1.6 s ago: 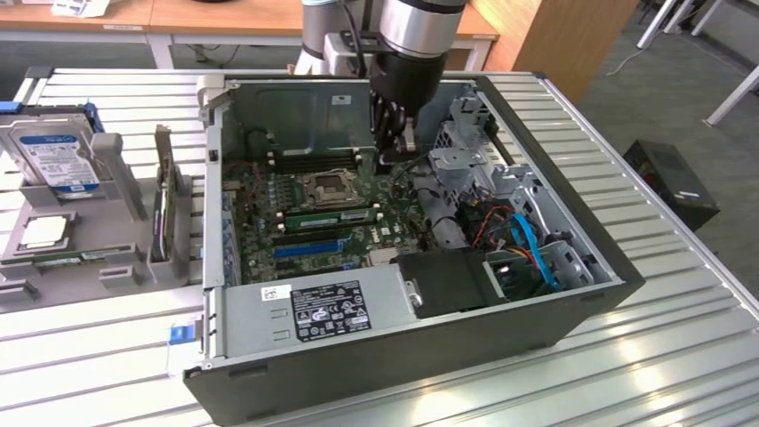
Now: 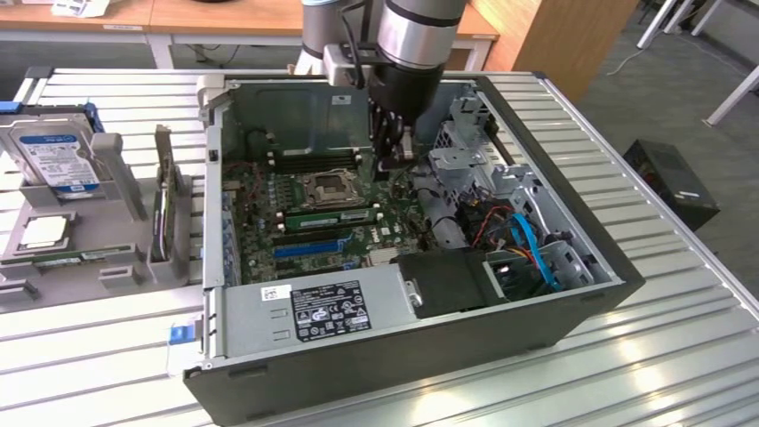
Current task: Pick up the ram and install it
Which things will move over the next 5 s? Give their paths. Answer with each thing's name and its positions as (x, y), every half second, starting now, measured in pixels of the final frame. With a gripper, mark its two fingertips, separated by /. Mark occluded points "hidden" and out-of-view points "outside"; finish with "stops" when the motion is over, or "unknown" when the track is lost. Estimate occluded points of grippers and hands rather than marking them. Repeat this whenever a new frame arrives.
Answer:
black robot gripper: (383, 171)/(381, 163) (383, 174)/(380, 166) (382, 177)/(380, 169) (381, 180)/(379, 172) (381, 183)/(379, 175) (381, 186)/(378, 179) (381, 189)/(378, 182) (380, 192)/(378, 184) stops

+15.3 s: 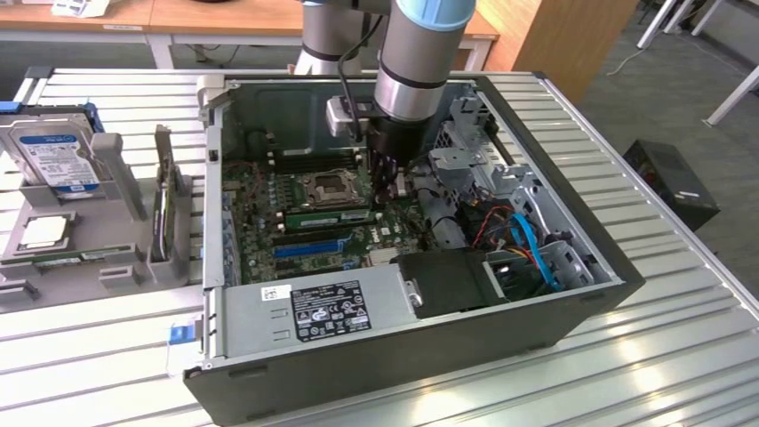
black robot gripper: (381, 205)/(378, 199) (381, 205)/(378, 199) (381, 204)/(378, 198) (381, 203)/(378, 197) (382, 198)/(380, 192) (383, 195)/(381, 189) (384, 192)/(382, 186) (379, 191)/(377, 185) (373, 192)/(371, 186) (361, 193)/(359, 187) (351, 195)/(350, 189)

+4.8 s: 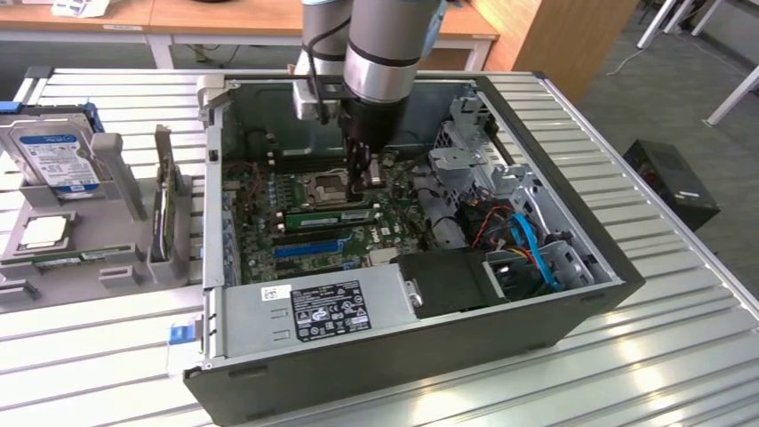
black robot gripper: (355, 195)/(353, 189) (345, 196)/(344, 190) (337, 197)/(335, 191) (330, 198)/(329, 192) (323, 199)/(322, 193) (318, 199)/(317, 193) stops

